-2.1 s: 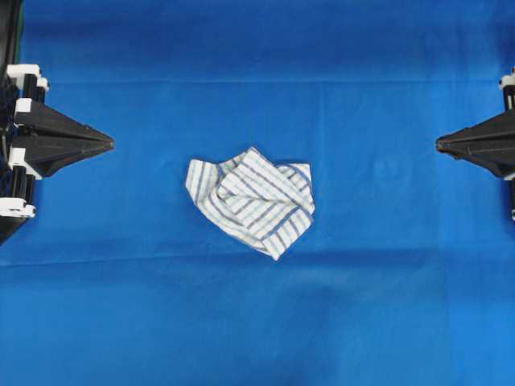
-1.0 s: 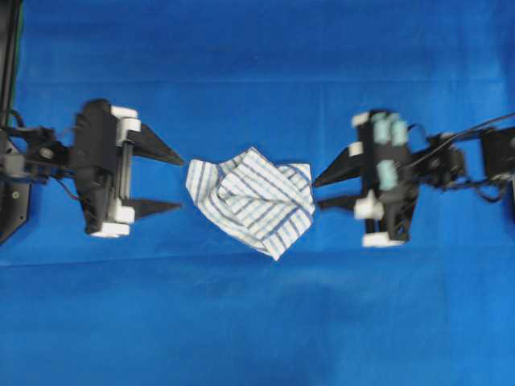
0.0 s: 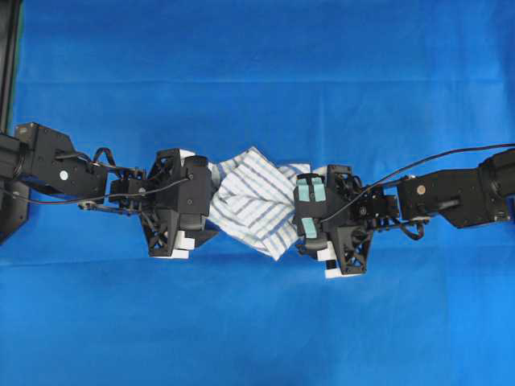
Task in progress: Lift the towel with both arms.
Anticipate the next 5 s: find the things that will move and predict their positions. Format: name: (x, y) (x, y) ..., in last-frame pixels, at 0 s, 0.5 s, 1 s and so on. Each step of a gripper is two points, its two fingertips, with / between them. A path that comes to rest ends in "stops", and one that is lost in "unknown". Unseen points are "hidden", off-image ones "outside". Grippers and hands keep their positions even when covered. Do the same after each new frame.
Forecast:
white towel with blue stripes: (253, 199) (251, 196) (245, 182) (241, 133) (239, 109) (237, 112) (249, 175) (250, 174) (251, 174) stops
robot's left gripper: (222, 197)/(217, 241) (217, 212)/(216, 218) (218, 179)/(218, 186) (203, 128)/(203, 137) (195, 103)/(194, 112) (189, 64)/(188, 139) (185, 93)/(182, 169) (210, 160)/(205, 220) (218, 197)/(212, 248) (218, 202)/(212, 250) (211, 218)/(210, 222)
robot's right gripper: (298, 257)/(294, 212) (290, 235)/(289, 219) (292, 203)/(291, 184) (304, 153)/(303, 128) (318, 128)/(318, 100) (320, 153)/(318, 79) (313, 169)/(311, 94) (302, 215)/(301, 157) (293, 234)/(291, 184) (291, 240)/(289, 193) (289, 220)/(289, 205)

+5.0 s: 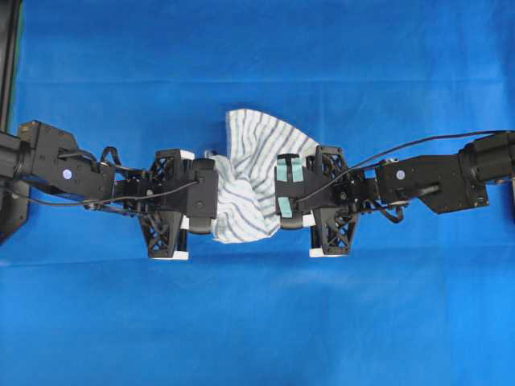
white towel with blue stripes: (254, 175) (249, 185) (242, 158) (235, 131) (232, 114) (258, 159) (262, 168) (262, 168) (262, 168) (262, 167) (262, 163)
robot's left gripper: (211, 218)/(210, 223) (210, 183)/(210, 189) (163, 109)/(163, 116) (126, 68)/(126, 76) (150, 57)/(148, 109) (165, 76)/(158, 156) (202, 153)/(194, 213) (219, 177)/(213, 228) (224, 187)/(218, 234) (220, 203)/(219, 208) (211, 185)/(210, 190)
robot's right gripper: (290, 220)/(289, 205) (286, 198)/(285, 180) (302, 138)/(302, 114) (318, 107)/(319, 79) (318, 110)/(319, 78) (318, 150)/(323, 71) (306, 204)/(308, 145) (302, 246)/(300, 195) (299, 261)/(296, 213) (296, 235)/(295, 219) (291, 223)/(291, 206)

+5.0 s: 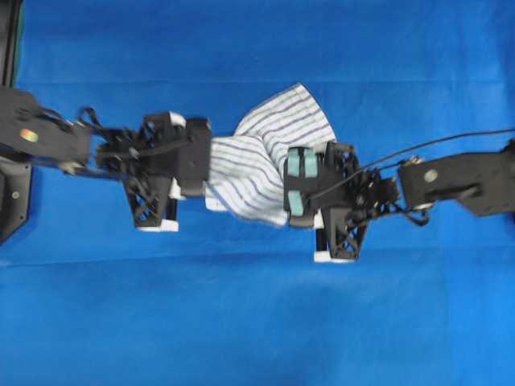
white towel with blue stripes: (262, 162) (229, 163) (216, 121) (223, 121) (232, 141) (240, 160) (247, 175) stops
robot's left gripper: (211, 184)/(210, 189) (188, 141)/(188, 147) (155, 88)/(154, 96) (157, 81)/(156, 89) (152, 32)/(146, 129) (170, 74)/(161, 159) (202, 130)/(195, 195) (218, 169)/(211, 222) (225, 182)/(218, 231) (220, 203)/(218, 214) (214, 198)/(213, 202)
robot's right gripper: (291, 223)/(291, 205) (284, 167)/(286, 144) (297, 98)/(301, 68) (304, 84)/(308, 52) (300, 115)/(312, 22) (301, 144)/(311, 61) (299, 200)/(305, 136) (301, 231)/(304, 178) (300, 245)/(302, 197) (297, 224)/(299, 200) (296, 216)/(297, 201)

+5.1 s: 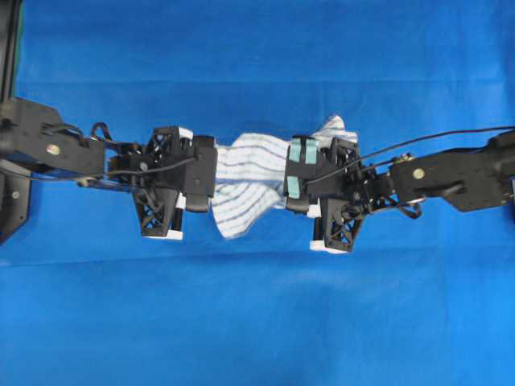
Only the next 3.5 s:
white towel with blue stripes: (251, 174) (259, 170) (221, 128) (230, 126) (240, 142) (250, 185) stops
robot's left gripper: (214, 194)/(214, 198) (198, 156)/(198, 161) (157, 110)/(157, 116) (137, 78)/(136, 85) (149, 71)/(147, 101) (135, 31)/(129, 127) (172, 82)/(167, 160) (190, 120)/(186, 184)
robot's right gripper: (294, 212)/(295, 198) (294, 169)/(297, 151) (298, 109)/(302, 86) (306, 96)/(309, 70) (307, 100)/(311, 66) (301, 121)/(315, 30) (301, 158)/(313, 84) (303, 187)/(312, 126)

